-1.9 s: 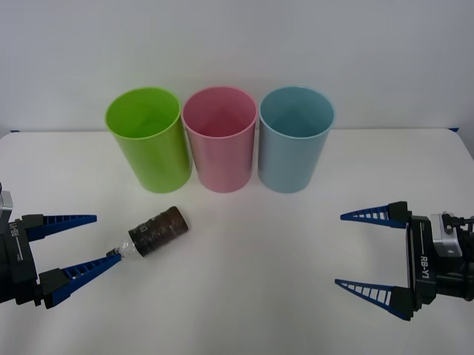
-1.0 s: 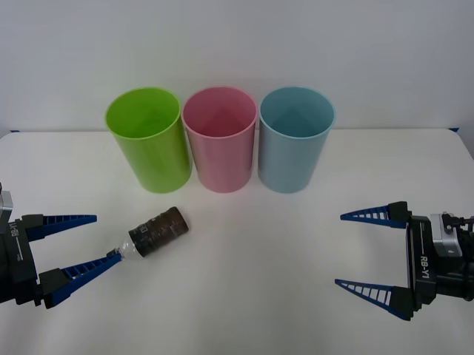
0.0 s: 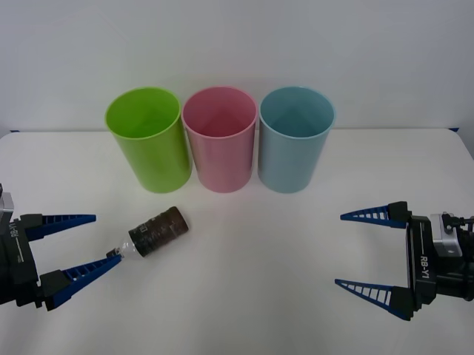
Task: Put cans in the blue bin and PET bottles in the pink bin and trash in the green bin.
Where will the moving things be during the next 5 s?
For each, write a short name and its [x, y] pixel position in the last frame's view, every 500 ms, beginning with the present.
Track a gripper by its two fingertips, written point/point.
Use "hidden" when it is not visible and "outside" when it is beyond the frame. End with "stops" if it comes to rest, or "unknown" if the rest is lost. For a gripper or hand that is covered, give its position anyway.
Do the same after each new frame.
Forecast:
PET bottle with dark brown label: [152, 234] [152, 234] [152, 234] [152, 234] [152, 234] [152, 234] [152, 234] [152, 234] [152, 234] [152, 234] [158, 227]
robot's left gripper: [117, 259]/[95, 222] [120, 259]/[91, 219] [123, 249]/[91, 211] [131, 241]/[98, 207] [142, 239]/[112, 204] [148, 245]/[121, 210] [158, 247]/[131, 214] [164, 248]/[137, 216] [174, 245]/[148, 215] [167, 240]/[154, 225] [174, 233]/[167, 224]

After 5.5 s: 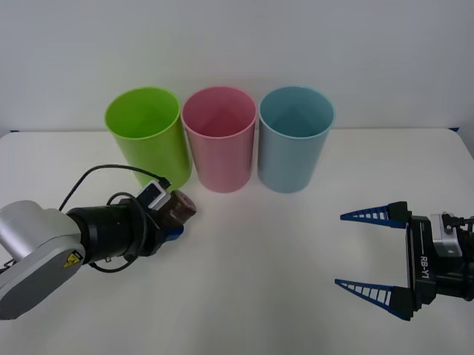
PET bottle with dark brown label: [165, 220] [162, 194] [159, 168] [156, 141] [165, 98] [178, 72] [199, 64] [217, 58] [218, 80] [219, 146] [224, 146]
robot's left gripper: [179, 225]/[171, 216] [181, 224]/[173, 216] [185, 183]/[176, 175] [177, 139]/[168, 132] [189, 92]/[179, 87] [198, 64]/[187, 60] [220, 51]/[209, 48] [236, 52]/[225, 49] [241, 54]/[215, 46] [244, 55]/[212, 45] [232, 71]/[200, 54]

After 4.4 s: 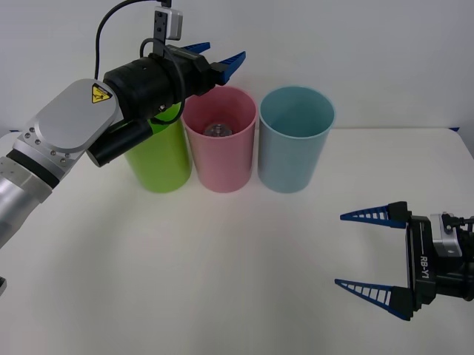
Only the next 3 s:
robot's left gripper: [243, 55]/[212, 45] [239, 68]/[205, 52] [198, 82]/[167, 61] [151, 126]/[124, 96] [122, 183]/[98, 152] [109, 222]/[85, 190] [101, 250]/[77, 216]

